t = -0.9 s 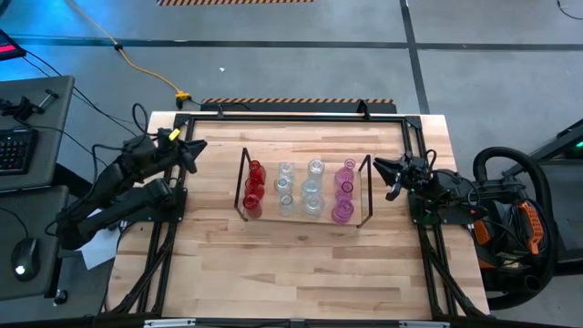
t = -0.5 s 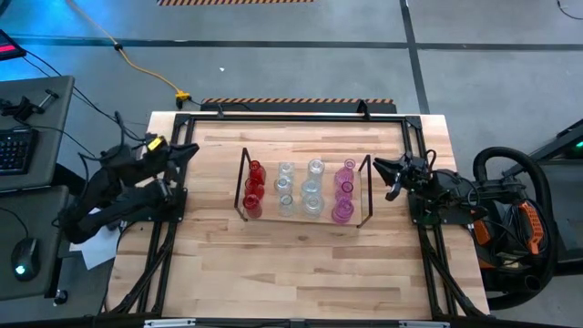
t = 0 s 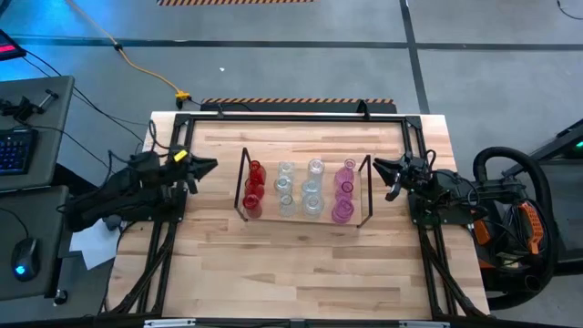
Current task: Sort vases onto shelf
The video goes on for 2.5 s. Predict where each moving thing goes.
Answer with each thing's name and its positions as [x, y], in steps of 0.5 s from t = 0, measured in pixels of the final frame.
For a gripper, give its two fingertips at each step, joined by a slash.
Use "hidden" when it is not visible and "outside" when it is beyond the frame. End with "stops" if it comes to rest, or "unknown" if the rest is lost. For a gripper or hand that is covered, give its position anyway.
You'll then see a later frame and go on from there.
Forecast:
robot's left gripper: [217, 161]/[217, 163] [226, 177]/[227, 179] stops

